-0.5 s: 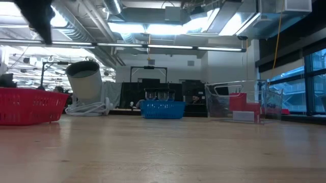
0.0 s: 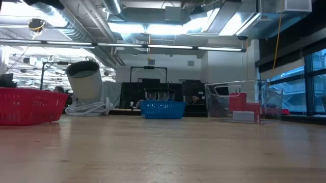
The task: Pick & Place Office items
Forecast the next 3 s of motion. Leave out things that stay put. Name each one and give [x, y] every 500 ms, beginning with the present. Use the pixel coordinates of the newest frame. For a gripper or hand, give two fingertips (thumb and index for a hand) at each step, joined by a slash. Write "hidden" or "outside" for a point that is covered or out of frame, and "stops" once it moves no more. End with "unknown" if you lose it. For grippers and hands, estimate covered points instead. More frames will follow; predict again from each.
black-gloved hand on the left: [45, 3]/[63, 8] [35, 14]/[62, 19] [25, 26]/[61, 29] [25, 42]/[64, 41] [29, 58]/[67, 52] [32, 68]/[68, 56] [36, 65]/[69, 51]
black-gloved hand on the right: outside outside [273, 36]/[246, 35] [284, 58]/[250, 53] [289, 76]/[253, 69] [293, 87]/[255, 74] [296, 91]/[255, 72]
robot's left gripper: [63, 10]/outside [66, 9]/[67, 1] [62, 27]/[64, 20] [65, 41]/[67, 34] [67, 53]/[67, 45] [68, 53]/[63, 42] [69, 51]/[64, 42]
robot's right gripper: outside outside [248, 8]/[245, 23] [250, 36]/[249, 49] [253, 56]/[252, 68] [255, 68]/[256, 79] [254, 69]/[257, 80]

